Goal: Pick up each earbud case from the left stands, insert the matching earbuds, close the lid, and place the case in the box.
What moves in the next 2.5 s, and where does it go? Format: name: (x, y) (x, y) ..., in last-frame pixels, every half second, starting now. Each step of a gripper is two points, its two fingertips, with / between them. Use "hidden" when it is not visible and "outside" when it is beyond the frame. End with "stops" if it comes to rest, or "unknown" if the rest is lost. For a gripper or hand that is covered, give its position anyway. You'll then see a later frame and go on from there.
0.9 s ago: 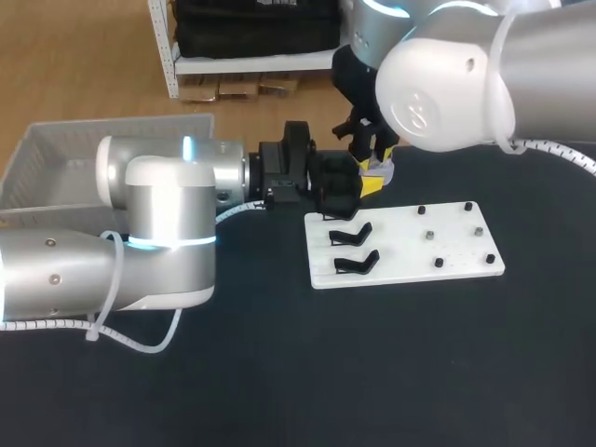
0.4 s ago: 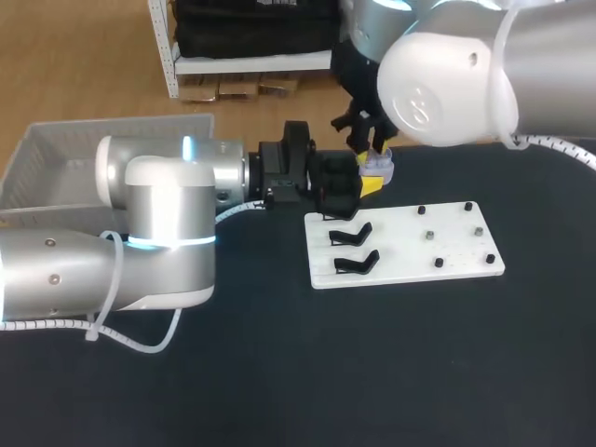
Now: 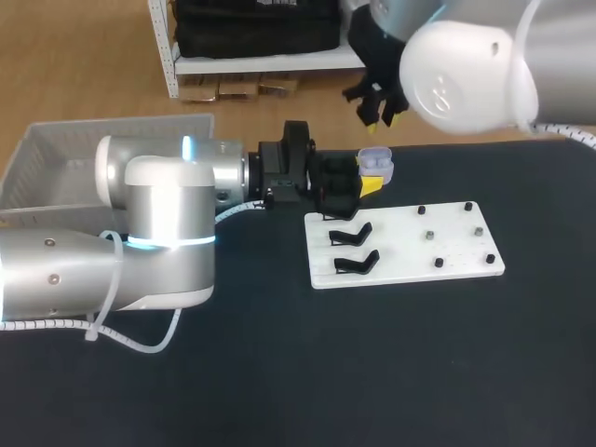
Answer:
lavender earbud case: (375, 167) (375, 167) (376, 170) (348, 154) (265, 125) (170, 135)
robot's left gripper: (378, 170)/(381, 180) (378, 170)/(381, 180) (378, 170)/(381, 180) (359, 156)/(363, 165) (271, 123)/(275, 133) (165, 129)/(170, 138)
robot's right gripper: (372, 130)/(387, 124) (376, 146)/(389, 141) (376, 157)/(391, 153) (403, 135)/(442, 136) (414, 143)/(469, 147) (414, 144)/(470, 148)

